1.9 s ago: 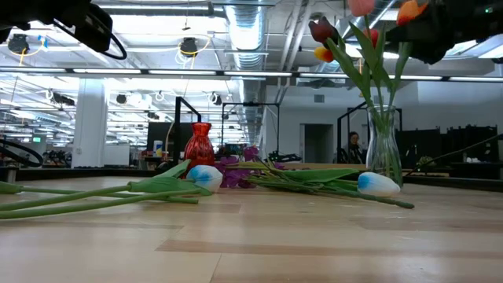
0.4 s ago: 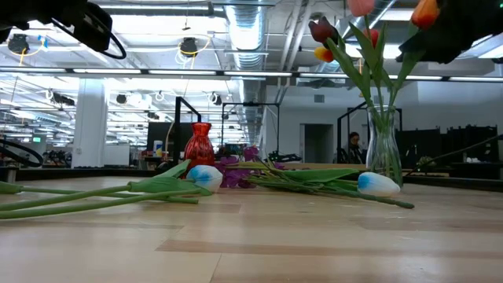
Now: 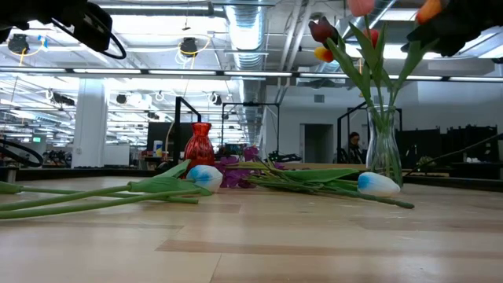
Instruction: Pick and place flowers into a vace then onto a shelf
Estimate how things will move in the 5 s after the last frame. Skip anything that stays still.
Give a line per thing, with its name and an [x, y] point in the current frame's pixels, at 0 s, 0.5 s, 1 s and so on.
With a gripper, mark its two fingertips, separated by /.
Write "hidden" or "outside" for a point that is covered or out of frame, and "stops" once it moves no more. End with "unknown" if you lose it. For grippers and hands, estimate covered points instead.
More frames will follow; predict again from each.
robot's right gripper: [408, 39]/[401, 50] [411, 32]/[407, 43] [414, 5]/[408, 20] outside outside outside outside [373, 71]/[363, 93] [356, 114]/[349, 133] [273, 130]/[280, 135] [205, 108]/[224, 132]

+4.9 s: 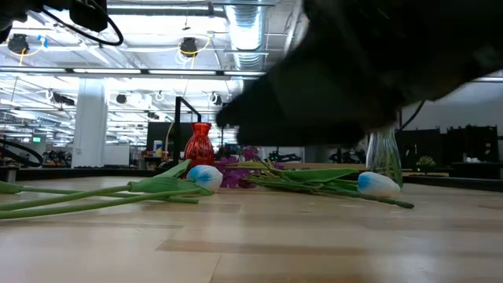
black tulip: [83, 193] [83, 193] [83, 193] [83, 193] [83, 193] [83, 193] [91, 187] [117, 165] [143, 143] [112, 109] hidden
blue and white tulip: [134, 187] [134, 187] [134, 187] [134, 187] [134, 187] [134, 187] [139, 183] [164, 162] [190, 141] [180, 144] [163, 173]
long green flower stem: [90, 206] [90, 206] [90, 206] [90, 206] [90, 206] [90, 206] [92, 207] [99, 210] [107, 213] stops
robot's right gripper: [221, 125]/[238, 141] [194, 124]/[213, 136] [196, 145]/[216, 150] [173, 200]/[200, 191] [165, 206]/[193, 198] [185, 216]/[201, 210] [202, 222]/[203, 222] [233, 185]/[233, 184] [283, 128]/[283, 128] [272, 81]/[272, 81] [250, 2]/[250, 2]

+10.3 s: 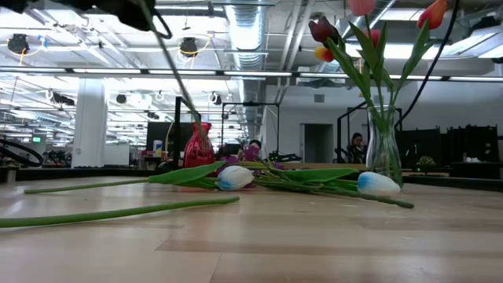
black tulip: [171, 63] [203, 69] [214, 68] [212, 70] [209, 72] [207, 75] [217, 70] [249, 56] hidden hidden hidden

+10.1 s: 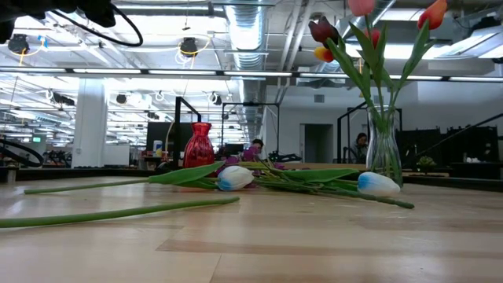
black tulip: [369, 28] [371, 35] [373, 43] [374, 51] [375, 56] [376, 60] [376, 62] [375, 62] [373, 66] [369, 73] [367, 77]
robot's right gripper: outside outside outside outside outside outside outside outside [357, 3]/[358, 7] [360, 11]/[361, 17] [362, 5]/[363, 17]

